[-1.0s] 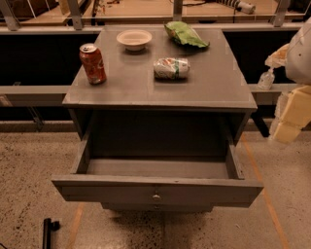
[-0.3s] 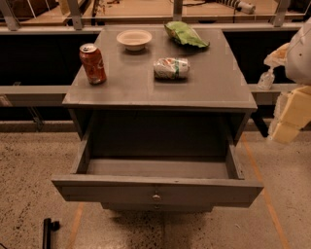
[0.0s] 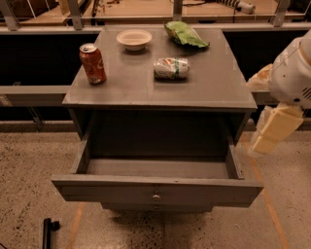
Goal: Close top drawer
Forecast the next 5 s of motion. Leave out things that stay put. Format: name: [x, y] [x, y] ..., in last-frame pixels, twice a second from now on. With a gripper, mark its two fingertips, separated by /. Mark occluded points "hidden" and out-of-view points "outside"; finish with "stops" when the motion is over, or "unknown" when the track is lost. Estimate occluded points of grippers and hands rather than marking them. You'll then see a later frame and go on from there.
robot gripper: [248, 85]/[252, 154] [226, 134]/[228, 163] [217, 157]/[218, 163] [217, 166]/[218, 173] [217, 178]/[217, 184] [214, 187]/[214, 193] [211, 196]/[211, 201] [211, 197]/[211, 202] [211, 193]/[211, 198] [208, 190]/[208, 195] [207, 183]/[207, 188]

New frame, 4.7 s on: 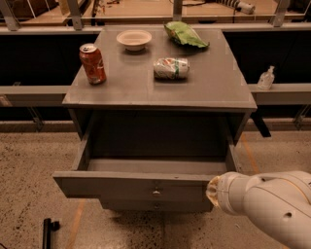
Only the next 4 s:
grey top drawer: [157, 157] [158, 152] [158, 147] [158, 143] [158, 140] [158, 136] [158, 134] stops
robot gripper: [207, 189]/[207, 194] [207, 181]/[207, 185] [207, 173]/[207, 177] [206, 165]/[206, 170] [204, 160]/[204, 164] [202, 154]/[202, 158] [203, 150]/[203, 154] [202, 151]/[202, 156] [194, 160]/[194, 164]

